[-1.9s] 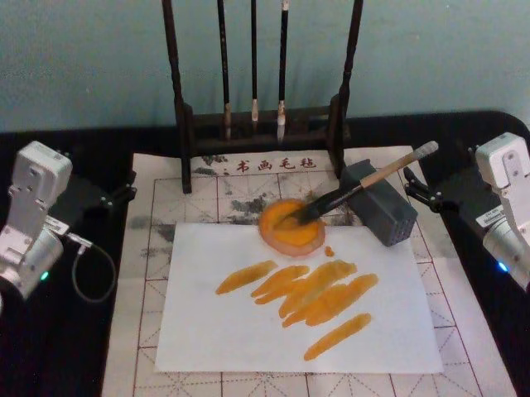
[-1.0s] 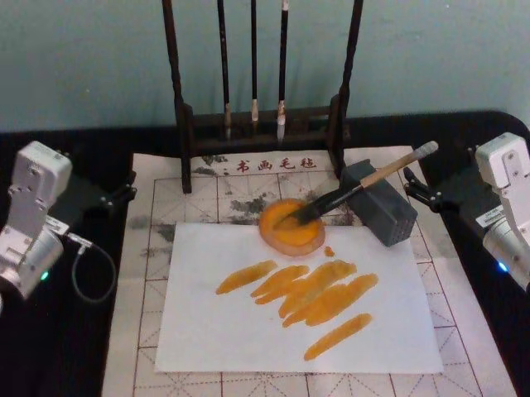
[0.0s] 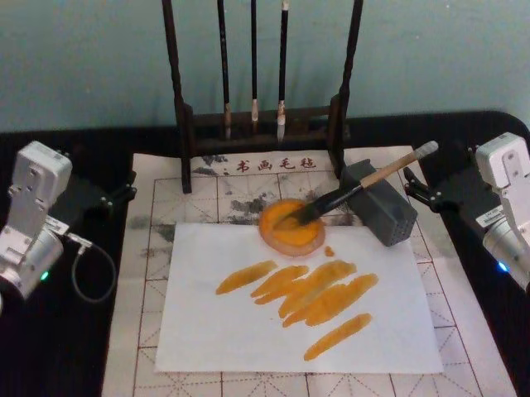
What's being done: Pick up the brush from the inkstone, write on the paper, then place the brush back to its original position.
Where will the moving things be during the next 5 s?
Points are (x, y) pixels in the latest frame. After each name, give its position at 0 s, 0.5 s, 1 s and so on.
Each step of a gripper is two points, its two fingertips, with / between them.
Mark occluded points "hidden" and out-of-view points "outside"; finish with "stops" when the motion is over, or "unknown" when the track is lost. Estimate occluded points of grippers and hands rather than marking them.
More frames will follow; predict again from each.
robot's right gripper: (408, 168)/(456, 142) (413, 163)/(462, 139) (422, 157)/(468, 146) (419, 159)/(457, 160) (405, 154)/(436, 161) (397, 145)/(419, 160) (403, 141)/(417, 161) (398, 146)/(411, 167) (398, 146)/(410, 167) (398, 146)/(410, 167) (400, 150)/(407, 162)

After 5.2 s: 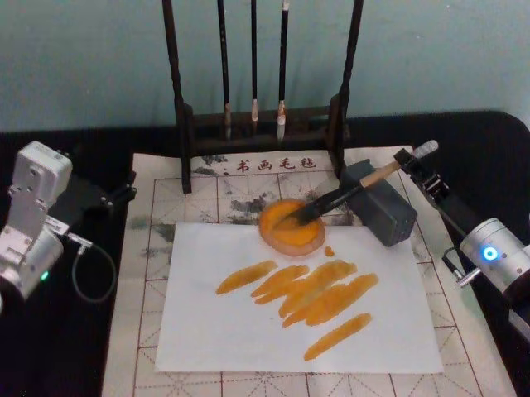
large wooden-handled calligraphy brush: (354, 188) (354, 187) (357, 183) (363, 173) (368, 162) (373, 151) (372, 151) (371, 151) (359, 153) (330, 175) (297, 207)
robot's right gripper: (402, 152)/(407, 160) (404, 155)/(406, 159) (405, 155)/(408, 159) (422, 139)/(424, 143) (432, 117)/(434, 120) (420, 112)/(424, 114) (418, 112)/(423, 113) (419, 111)/(423, 113) (408, 110)/(413, 111) (365, 119)/(368, 118) (332, 149)/(335, 147)

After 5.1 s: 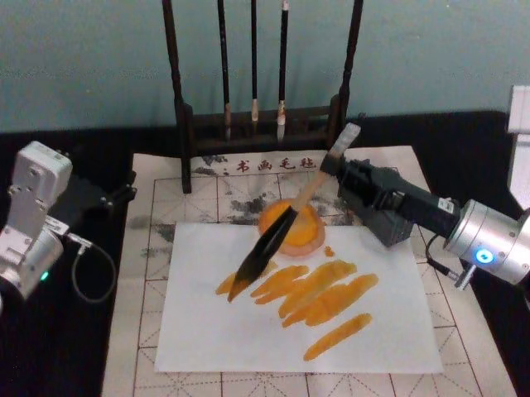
large wooden-handled calligraphy brush: (291, 213) (284, 239) (279, 260) (277, 261) (277, 265) (282, 265) (293, 259) (306, 252) (314, 241) (320, 228) (325, 216)
robot's right gripper: (327, 159)/(331, 157) (315, 187)/(318, 185) (308, 200)/(311, 197) (305, 202)/(308, 199) (305, 208)/(309, 205) (311, 208)/(314, 205) (322, 203)/(326, 200) (336, 196)/(340, 194) (348, 189)/(352, 187) (361, 169)/(365, 167) (364, 165)/(368, 163)

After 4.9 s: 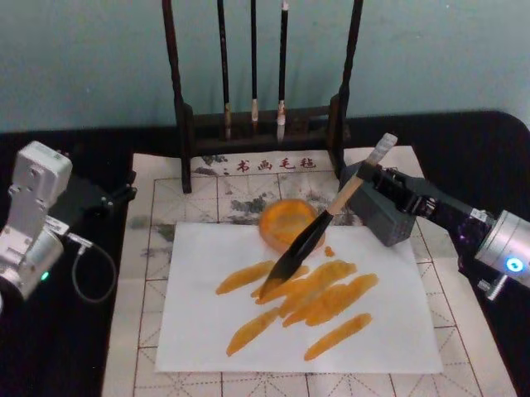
large wooden-handled calligraphy brush: (325, 218) (328, 211) (344, 188) (360, 178) (358, 175) (353, 180) (352, 186) (353, 190) stops
robot's right gripper: (364, 165)/(368, 164) (369, 160)/(373, 159) (396, 141)/(400, 142) (419, 138)/(423, 141) (410, 139)/(414, 143) (400, 149)/(403, 153) (401, 154)/(404, 158) (405, 160)/(408, 164) (405, 164)/(408, 168) stops

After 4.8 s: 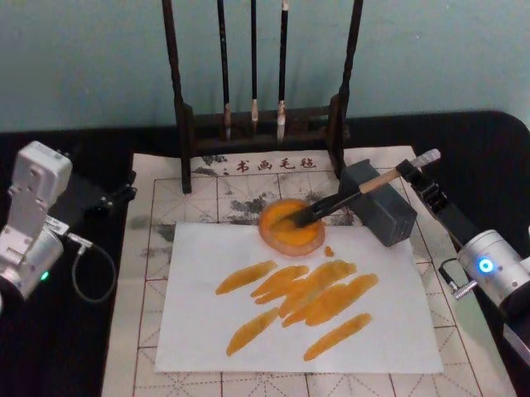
robot's right gripper: (405, 164)/(407, 168) (400, 157)/(409, 171) (398, 154)/(412, 176) (404, 152)/(422, 173) (424, 183)/(463, 189) (441, 193)/(486, 196) stops

